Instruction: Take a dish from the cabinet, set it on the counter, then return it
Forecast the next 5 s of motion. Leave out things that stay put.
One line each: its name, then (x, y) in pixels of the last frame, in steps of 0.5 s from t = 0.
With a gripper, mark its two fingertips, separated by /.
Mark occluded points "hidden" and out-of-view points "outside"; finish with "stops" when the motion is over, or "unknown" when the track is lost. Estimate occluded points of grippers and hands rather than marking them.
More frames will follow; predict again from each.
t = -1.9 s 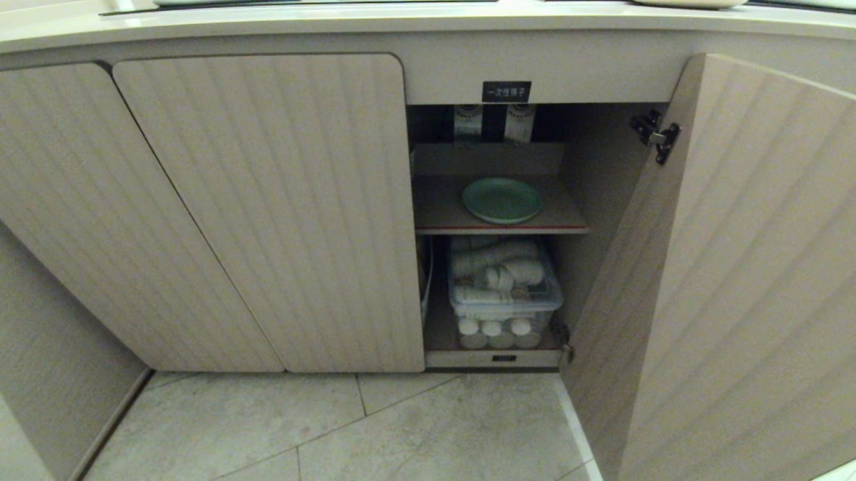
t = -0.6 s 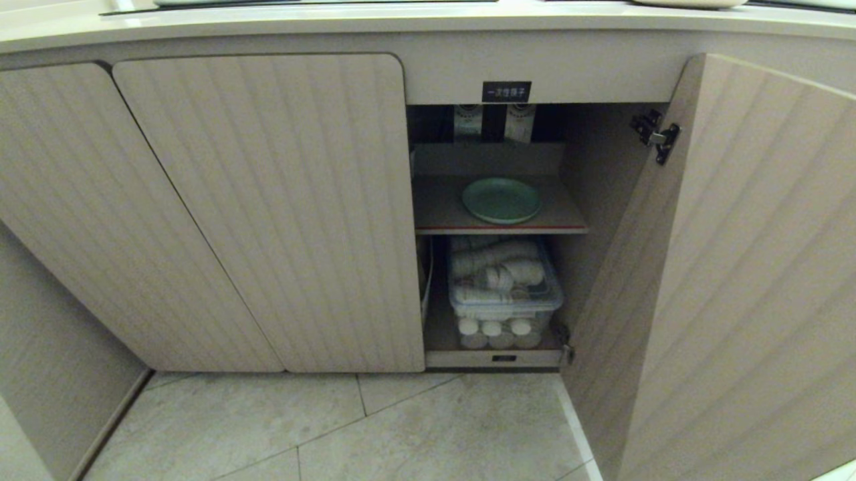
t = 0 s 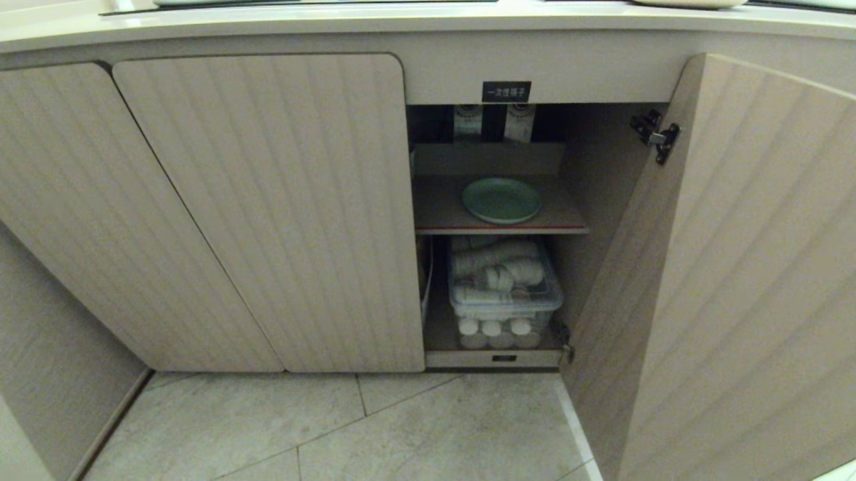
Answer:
green plate: (502, 200) (498, 200) (530, 200) (565, 200) (572, 200) (572, 200) (579, 211) (596, 233) (614, 257) (633, 282) (634, 283)

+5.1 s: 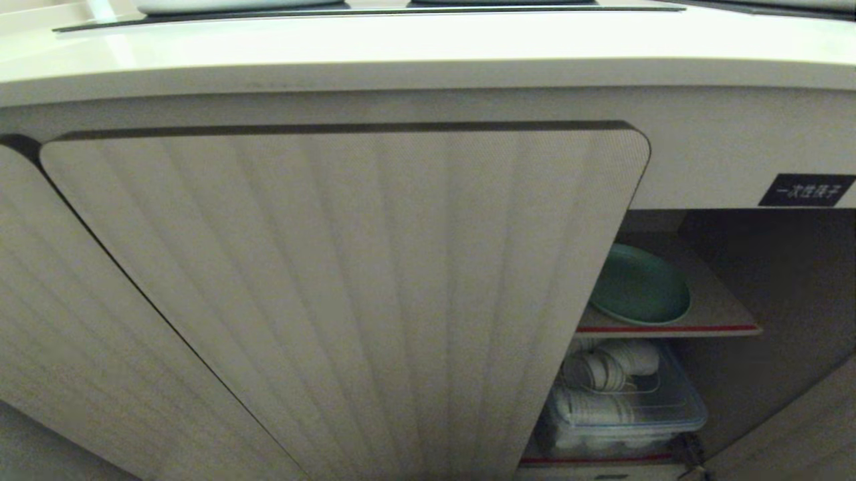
robot's right gripper: outside outside outside outside outside outside (807, 397)/(810, 396) (759, 385)/(762, 384) (727, 362)/(730, 362) (720, 347)/(722, 346) (714, 332)/(717, 332)

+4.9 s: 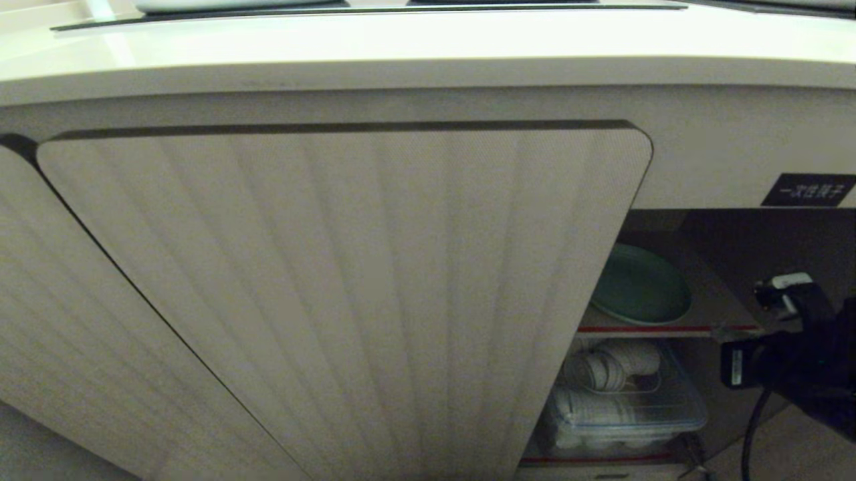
robot's right gripper: (716, 334)/(719, 334) (705, 314)/(708, 313) (696, 306)/(698, 306) (691, 303)/(694, 303) (690, 301)/(695, 300) (672, 300)/(715, 297) (666, 297)/(725, 296) (662, 296)/(727, 296) (659, 302)/(724, 304) (658, 300)/(724, 304) (656, 295)/(721, 299)

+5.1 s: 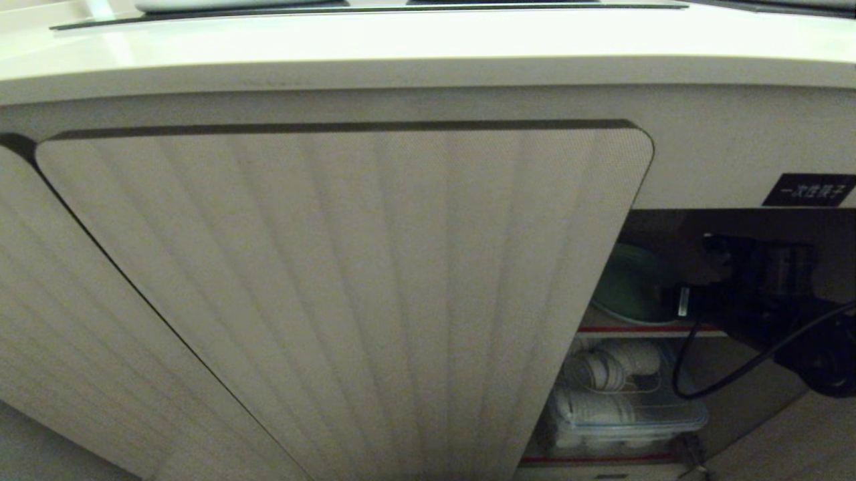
robot's right gripper: (655, 291)/(720, 296) (653, 285)/(718, 289) (657, 285)/(723, 290) (653, 282)/(718, 287) (650, 284)/(714, 289) (649, 291)/(712, 296) (649, 297)/(712, 302) (645, 295)/(708, 300) stops

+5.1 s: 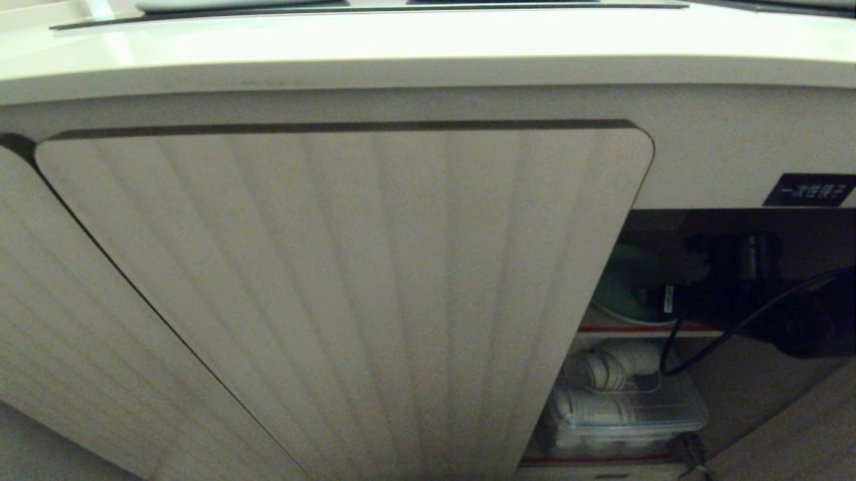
green plate: (634, 283) (632, 283) (621, 288) (619, 289) (621, 289) (624, 294) (627, 299) (631, 307) (635, 317) (641, 335) (647, 355)
robot's right gripper: (642, 298)/(703, 304) (647, 298)/(697, 303) (670, 298)/(673, 299) (670, 299)/(673, 299) (672, 298)/(675, 299) (675, 300)/(678, 301) (679, 306)/(682, 306) (684, 311)/(688, 311) (691, 317)/(695, 317) (700, 326)/(704, 326) (713, 344)/(717, 345)

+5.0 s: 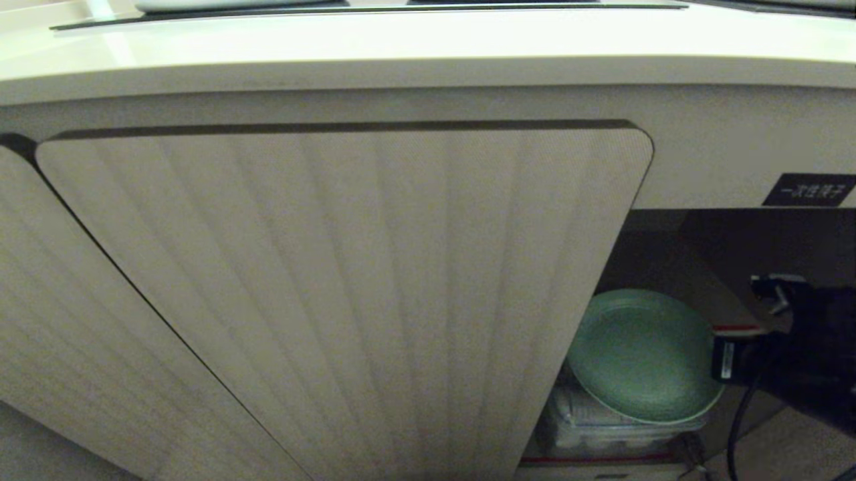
green plate: (647, 355) (657, 378) (664, 398) (666, 422) (673, 454) (671, 477) (663, 480) stops
robot's right gripper: (713, 344)/(717, 345) (731, 372)/(735, 373) (740, 387)/(744, 388) (741, 412)/(746, 413) (753, 448)/(757, 448) (756, 476)/(760, 476) outside outside stops

